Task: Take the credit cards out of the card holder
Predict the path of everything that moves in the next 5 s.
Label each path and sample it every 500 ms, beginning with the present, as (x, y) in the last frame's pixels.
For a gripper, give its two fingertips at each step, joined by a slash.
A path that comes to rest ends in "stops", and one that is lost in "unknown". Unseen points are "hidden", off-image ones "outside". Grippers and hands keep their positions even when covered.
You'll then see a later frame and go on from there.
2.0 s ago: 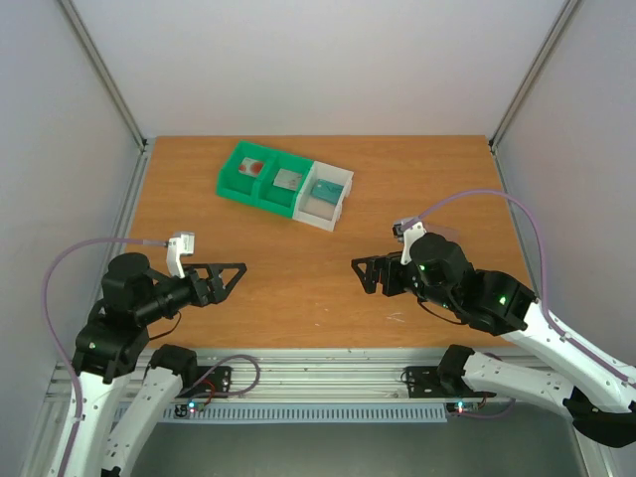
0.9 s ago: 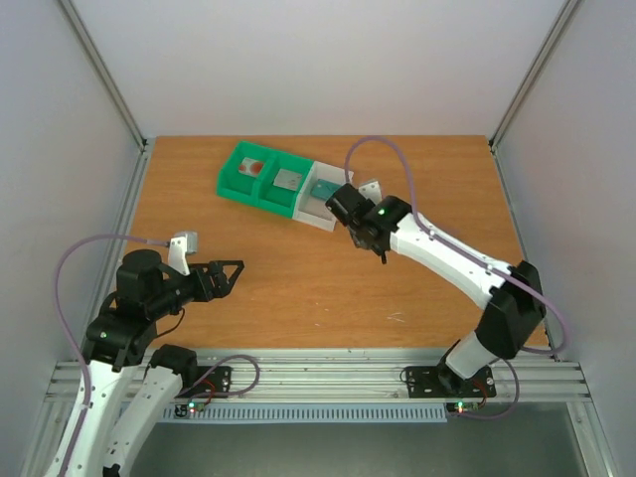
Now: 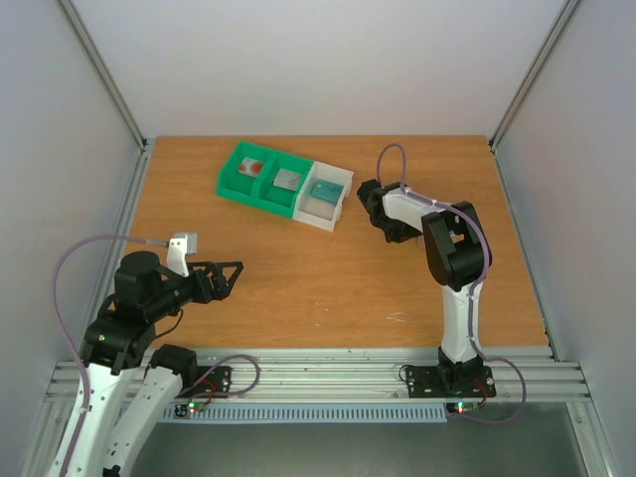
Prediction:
pink card holder with blue sleeves: (438, 237) (438, 237) (427, 240) (369, 258) (321, 291) (320, 292) (320, 292) (314, 289) (304, 285) stops
robot's left gripper: (214, 263)/(244, 265) (214, 263)/(244, 265) (214, 262)/(243, 265) (210, 264)/(241, 262) (216, 271)/(245, 263) (223, 276)/(249, 268) (227, 277)/(252, 269) (231, 281)/(254, 272) (231, 282)/(254, 274) (219, 277)/(243, 269) (215, 279)/(240, 271)
robot's right gripper: (414, 232)/(421, 227) (420, 234)/(423, 231) (421, 233)/(421, 233) (359, 255)/(359, 255) (312, 300)/(313, 294) (320, 293)/(327, 285) (332, 286)/(346, 282) (317, 281)/(332, 277) (303, 274)/(316, 269) (296, 279)/(306, 274) (301, 288)/(311, 282)

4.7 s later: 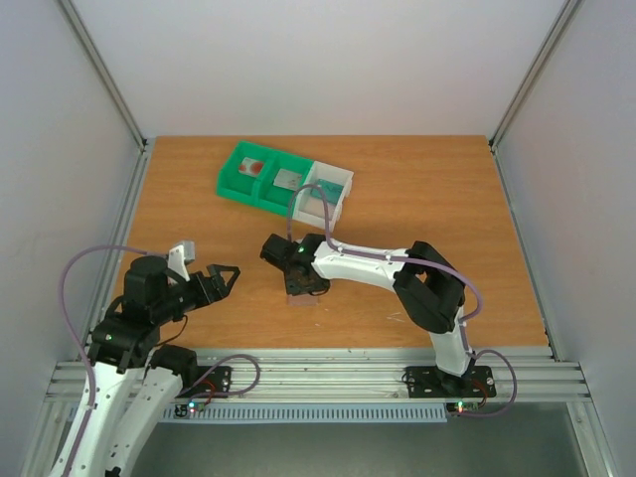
pink card holder with blue sleeves: (304, 285) (304, 285) (304, 285) (304, 285) (302, 291) (291, 294) (281, 293) (277, 292) (282, 293) (288, 293) (289, 293)
robot's left gripper: (216, 278)/(240, 270) (215, 279)/(239, 271) (215, 281)/(239, 272) (216, 282)/(240, 272) (237, 282)/(253, 274) (250, 286)/(264, 276) (254, 292)/(268, 282) (257, 293)/(271, 284) (266, 296)/(266, 295) (270, 296)/(271, 295) (272, 300)/(273, 298)
robot's right gripper: (299, 286)/(310, 280) (302, 286)/(312, 280) (302, 284)/(311, 278) (309, 280)/(309, 280) (307, 282)/(307, 282) (290, 280)/(290, 280) (285, 281)/(285, 281) (283, 280)/(283, 280) (304, 276)/(304, 276) (305, 284)/(318, 276) (298, 296)/(312, 289)

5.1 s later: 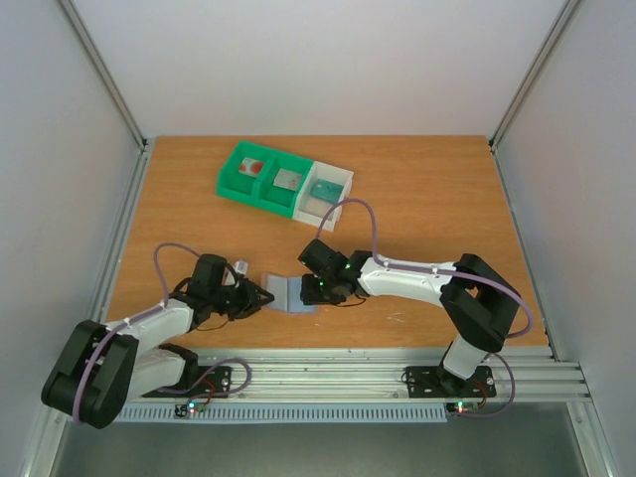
robot's right gripper: (301, 297)/(313, 292) (316, 297)/(324, 294) (305, 294)/(315, 291) (303, 299)/(313, 296) (298, 298)/(308, 295) (301, 294)/(315, 289) (303, 290)/(316, 286) (307, 294)/(321, 290) (306, 296)/(317, 292) (301, 296)/(312, 292) (291, 292)/(303, 288)

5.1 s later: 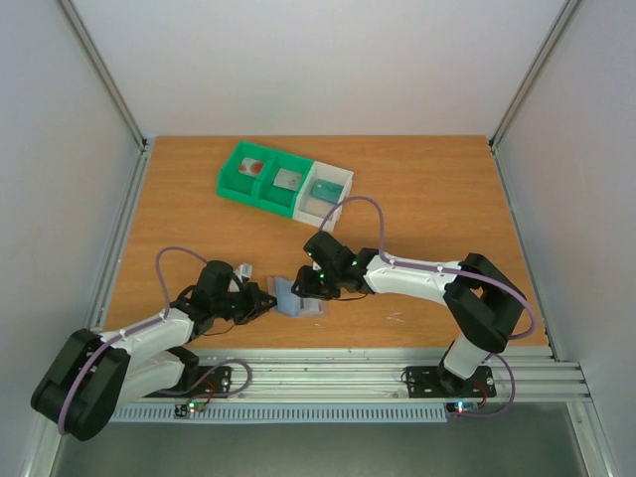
white patterned credit card: (301, 296) (303, 296) (305, 297) (305, 297) (305, 297) (305, 297) (305, 297) (305, 297) (302, 297) (295, 297) (286, 290)
robot's left gripper: (278, 302)/(278, 302) (275, 303)/(279, 300) (264, 288)/(274, 282) (275, 298)/(280, 294) (279, 296)/(283, 293) (286, 297)/(290, 295) (294, 295)/(297, 293) (296, 293)/(296, 293) (294, 292)/(294, 292) (287, 293)/(287, 293) (278, 284)/(278, 284)
robot's right gripper: (291, 291)/(301, 288) (304, 290)/(309, 288) (307, 288)/(312, 286) (304, 291)/(312, 288) (308, 292)/(312, 290) (312, 293)/(314, 292) (312, 293)/(313, 292) (312, 293)/(313, 292) (312, 293)/(314, 292) (314, 294)/(316, 293) (311, 277)/(315, 274)

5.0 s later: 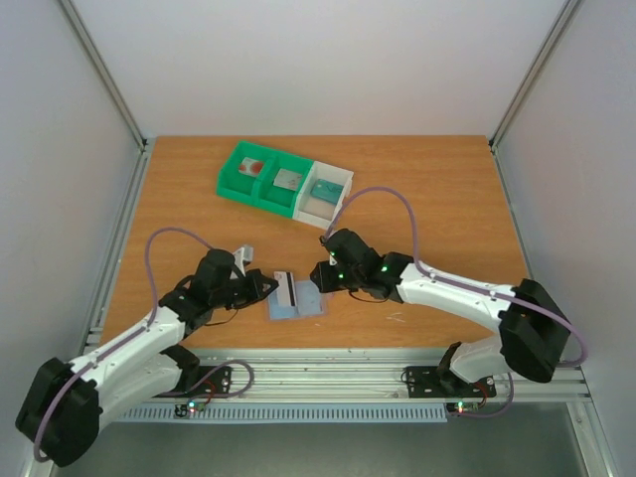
white patterned credit card: (285, 289) (281, 279) (281, 275) (279, 274) (277, 272) (275, 282) (276, 283) (282, 295) (280, 317) (277, 339) (272, 340)
robot's left gripper: (278, 284)/(278, 284) (273, 276)/(273, 276) (273, 270)/(273, 270) (271, 270)/(271, 270) (267, 269)/(268, 269) (240, 268)/(254, 263) (222, 274)/(239, 280) (231, 278)/(244, 288) (247, 287)/(253, 305) (263, 311)/(263, 328) (267, 318)/(266, 327)
robot's right gripper: (310, 275)/(314, 272) (299, 287)/(301, 273) (290, 307)/(286, 288) (283, 290)/(280, 276) (280, 282)/(280, 282) (280, 280)/(280, 280) (282, 285)/(282, 285) (291, 284)/(291, 284) (291, 309)/(291, 309) (285, 338)/(285, 338) (275, 336)/(275, 336)

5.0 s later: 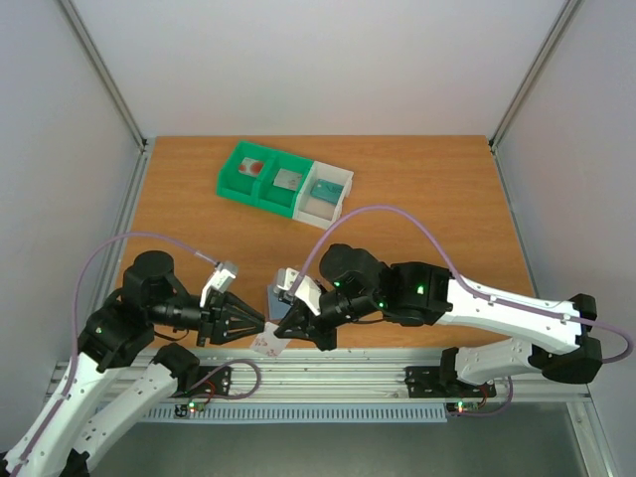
white patterned credit card: (271, 340) (261, 347) (268, 317) (269, 278) (275, 285) (283, 320) (283, 336) (281, 335) (281, 328) (281, 306) (277, 254)
robot's left gripper: (267, 320)/(266, 326) (267, 326)/(267, 327) (269, 299)/(269, 299) (259, 246)/(259, 246) (254, 267)/(255, 272) (252, 311)/(251, 326) (259, 318)/(257, 329) (257, 311)/(256, 325) (257, 317)/(256, 326) (258, 307)/(258, 307) (265, 247)/(265, 247)
robot's right gripper: (275, 336)/(275, 336) (263, 336)/(263, 336) (269, 327)/(271, 306) (270, 295)/(275, 285) (294, 309)/(294, 309) (310, 348)/(310, 348) (303, 348)/(303, 348) (301, 349)/(301, 349) (298, 341)/(298, 341) (301, 332)/(302, 309) (318, 294)/(338, 259)

